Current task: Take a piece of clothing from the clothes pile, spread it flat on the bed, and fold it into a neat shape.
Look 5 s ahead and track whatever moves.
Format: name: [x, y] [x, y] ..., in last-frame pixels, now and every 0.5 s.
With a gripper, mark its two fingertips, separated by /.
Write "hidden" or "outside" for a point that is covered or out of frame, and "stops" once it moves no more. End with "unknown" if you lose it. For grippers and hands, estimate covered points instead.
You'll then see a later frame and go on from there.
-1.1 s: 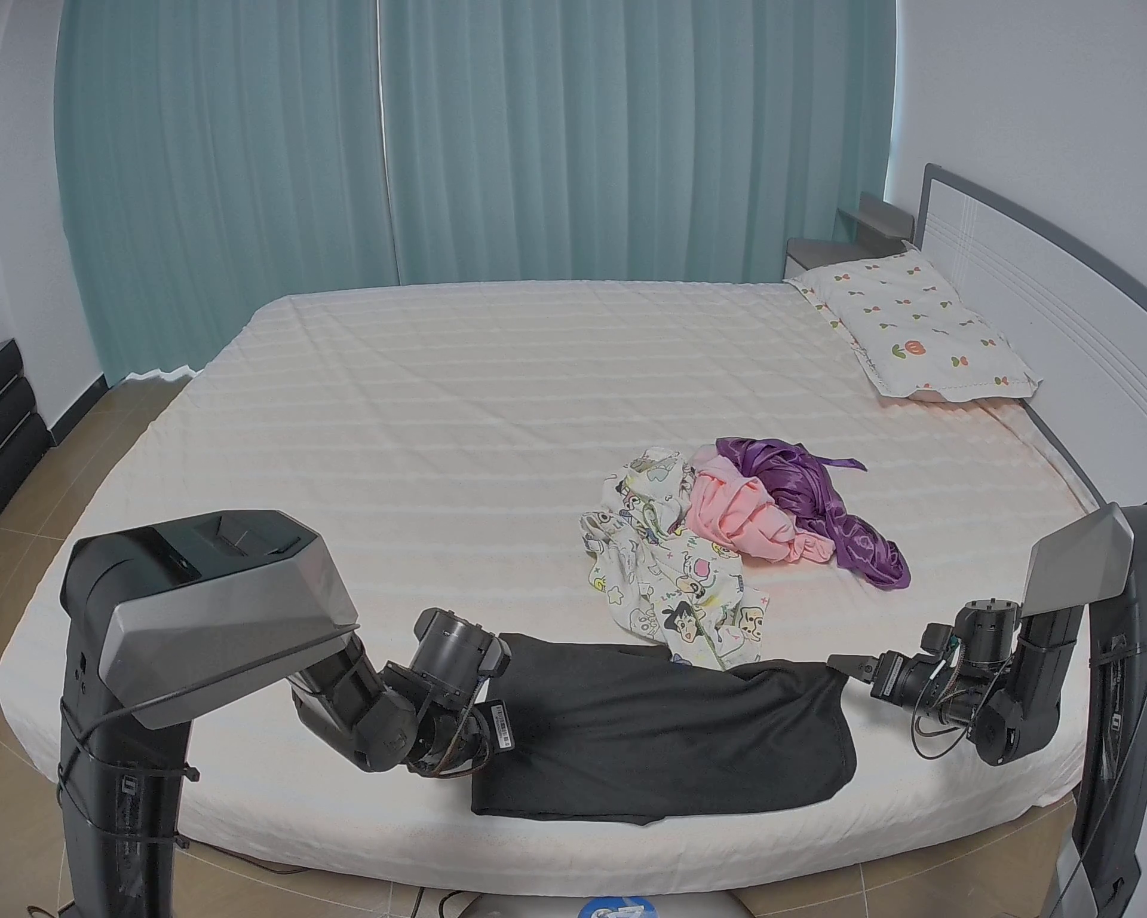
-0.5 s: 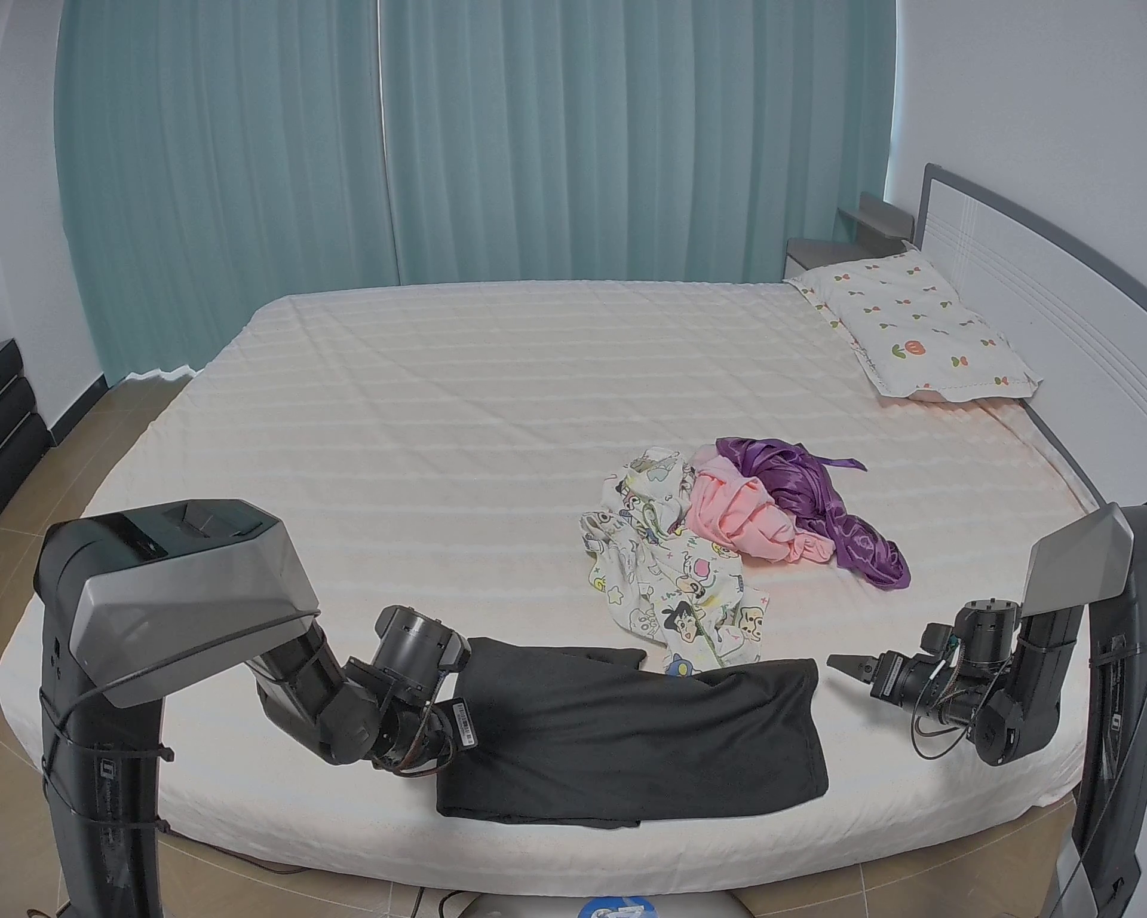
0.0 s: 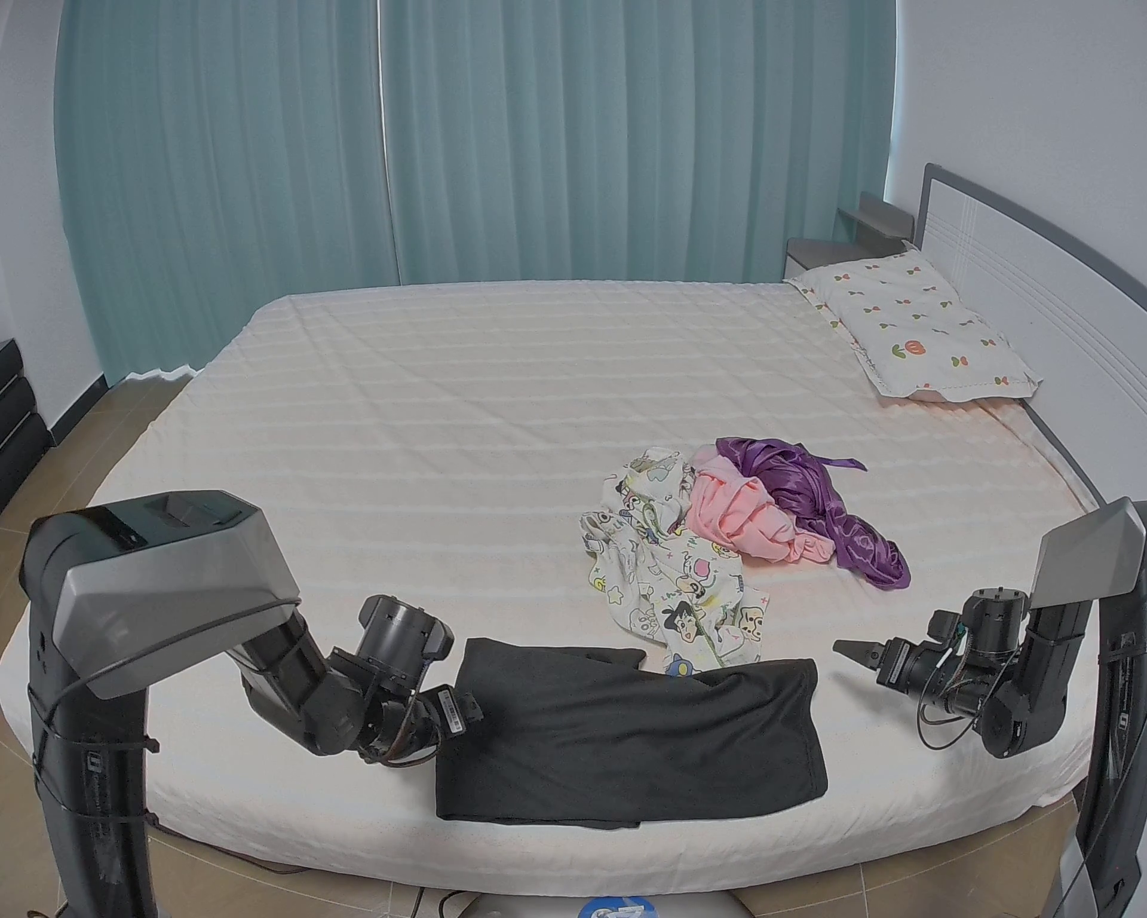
robot's left gripper: [395, 737]/[472, 709] [321, 644]/[397, 596] [188, 610]/[261, 557] [32, 659]/[94, 628] outside/[35, 749] outside/[23, 732] [31, 752]/[108, 785] [56, 766]/[139, 812] stops
robot's right gripper: [840, 635]/[883, 654] [896, 558]/[938, 580] [981, 572]/[1019, 589] [1047, 727]/[1083, 693] [1048, 814]/[1100, 759] [1055, 811]/[1120, 740] [1058, 804]/[1120, 735] [1071, 783]/[1130, 732] [1078, 772]/[1139, 730] stops

